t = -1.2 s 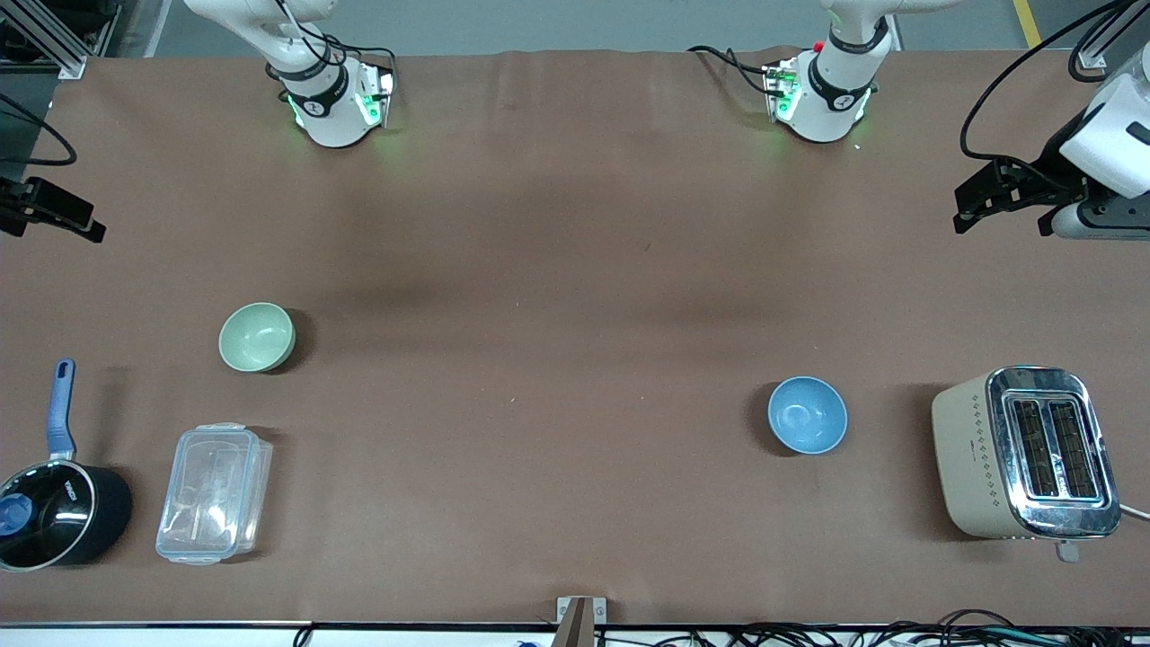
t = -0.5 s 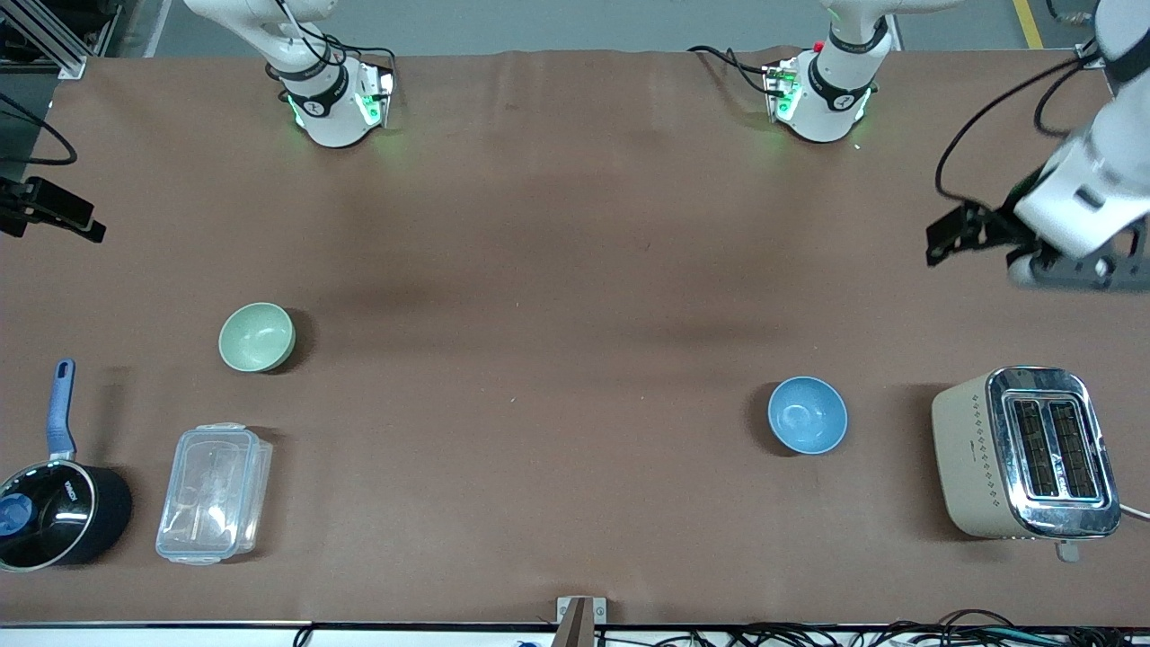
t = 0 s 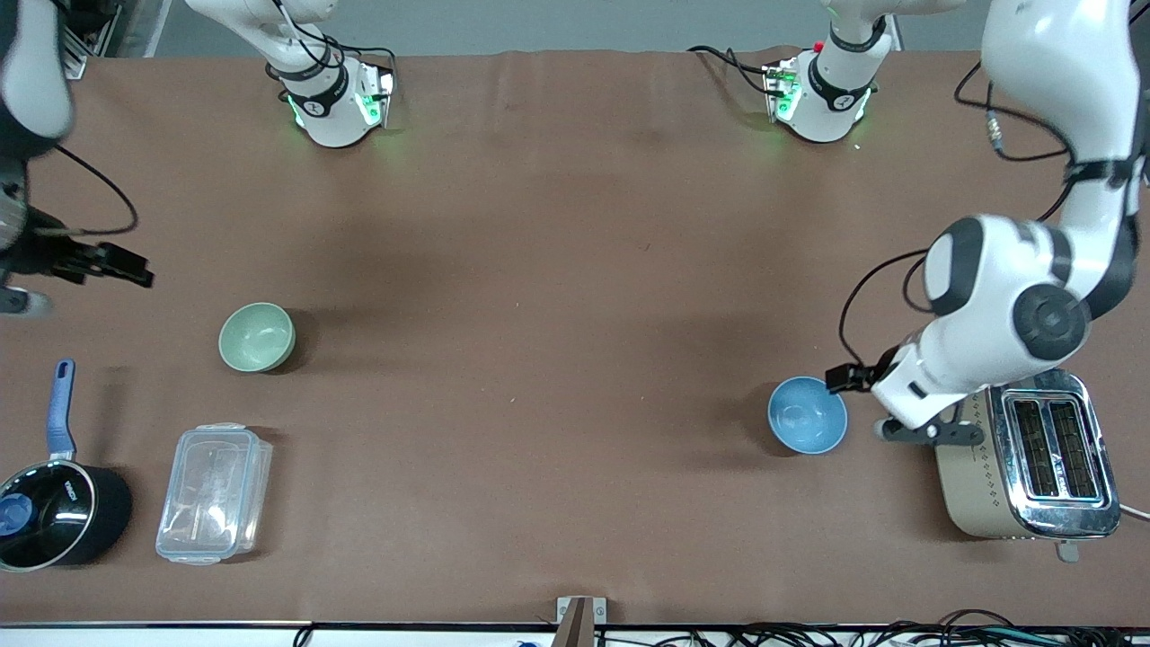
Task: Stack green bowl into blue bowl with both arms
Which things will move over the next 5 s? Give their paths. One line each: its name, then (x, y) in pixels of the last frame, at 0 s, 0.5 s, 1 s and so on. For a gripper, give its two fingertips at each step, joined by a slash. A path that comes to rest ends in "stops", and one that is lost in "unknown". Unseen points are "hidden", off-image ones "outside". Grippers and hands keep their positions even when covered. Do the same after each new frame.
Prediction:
green bowl: (257, 336) (257, 336) (257, 336) (257, 329) (257, 320) (305, 314) (397, 304) (495, 297) (551, 311) (560, 325) (559, 330)
blue bowl: (807, 415) (807, 415) (801, 412) (712, 384) (605, 351) (561, 339) stops
robot's left gripper: (833, 389)/(890, 393) (828, 414)/(866, 417) (830, 413)/(837, 413) (768, 409)/(770, 409) (612, 344)/(615, 344) (590, 340)/(593, 340) (596, 367)/(625, 368) (784, 384)/(851, 383) (940, 325)/(1020, 329) (970, 283)/(1052, 286) (978, 232)/(1060, 233)
robot's right gripper: (86, 278)/(148, 281) (170, 312)/(220, 316) (211, 327)/(248, 330) (238, 327)/(243, 327) (227, 320)/(229, 320) (260, 312)/(263, 312) (357, 299)/(360, 300) (464, 282)/(467, 283) (522, 304)/(524, 305) (527, 313)/(529, 313) (526, 314)/(530, 316)

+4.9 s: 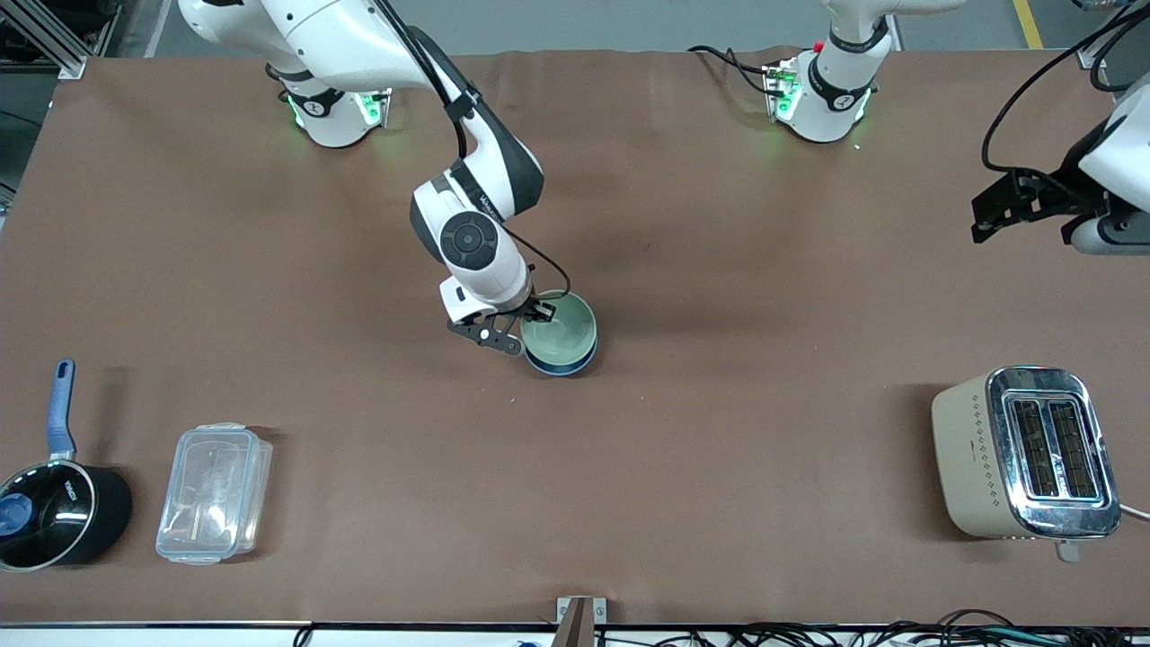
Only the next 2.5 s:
robot's left gripper: (978, 238)/(1060, 239) (973, 219)/(1056, 220) (967, 215)/(1048, 217) (947, 211)/(1027, 215) stops
robot's right gripper: (526, 314)/(530, 316) (511, 322)/(540, 332) (368, 315)/(423, 337) (163, 265)/(228, 282) (66, 219)/(136, 229) (7, 185)/(85, 191)

